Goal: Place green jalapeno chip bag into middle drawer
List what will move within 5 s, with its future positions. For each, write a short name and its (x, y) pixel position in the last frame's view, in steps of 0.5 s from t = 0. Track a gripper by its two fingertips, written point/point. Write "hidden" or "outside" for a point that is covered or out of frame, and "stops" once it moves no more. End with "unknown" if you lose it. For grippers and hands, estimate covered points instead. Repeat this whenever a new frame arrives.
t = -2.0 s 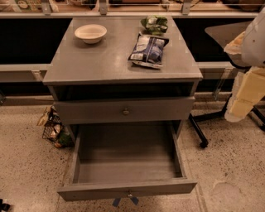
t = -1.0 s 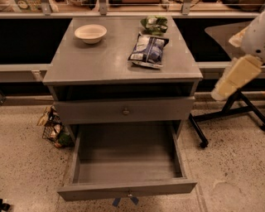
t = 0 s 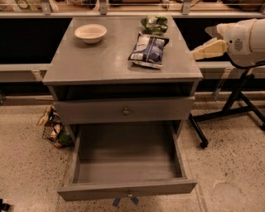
robot gripper with cream fingers: (190, 56)/(217, 28) (188, 46)/(219, 22) (185, 43)/(216, 20) (171, 36)/(201, 20) (159, 32)/(188, 20) (151, 35)/(178, 23) (145, 34)/(171, 21) (147, 29)/(172, 18) (146, 29)/(168, 19) (147, 29)/(163, 21) (152, 28)/(155, 24)

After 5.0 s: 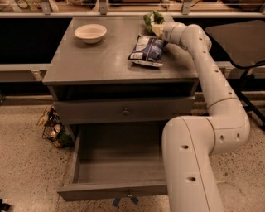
green jalapeno chip bag: (154, 22) (153, 19) (153, 16) (153, 13) (152, 10) (150, 23) (149, 29) (149, 38) (149, 48) (145, 71) (140, 94)
robot gripper with cream fingers: (152, 28)/(155, 24) (154, 24)/(157, 21) (156, 21)/(159, 18) (159, 16)/(161, 13) (161, 9)/(163, 5) (162, 21)/(164, 17) (161, 28)/(163, 23) (163, 35)/(165, 30) (165, 43)/(167, 38) (159, 70)/(160, 63) (152, 96)/(152, 89)

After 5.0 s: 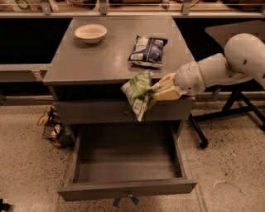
green jalapeno chip bag: (140, 94) (135, 106) (130, 117) (127, 129) (127, 142) (127, 154) (126, 159) (127, 157) (133, 164) (137, 169) (137, 169)
robot gripper with cream fingers: (152, 96)/(152, 89) (146, 105)/(147, 98) (141, 114)/(142, 108) (136, 124)/(138, 119) (135, 137)/(136, 132) (133, 150)/(134, 146) (132, 156)/(133, 152) (129, 154)/(132, 146) (126, 159)/(136, 140) (127, 159)/(139, 137) (145, 153)/(150, 142)

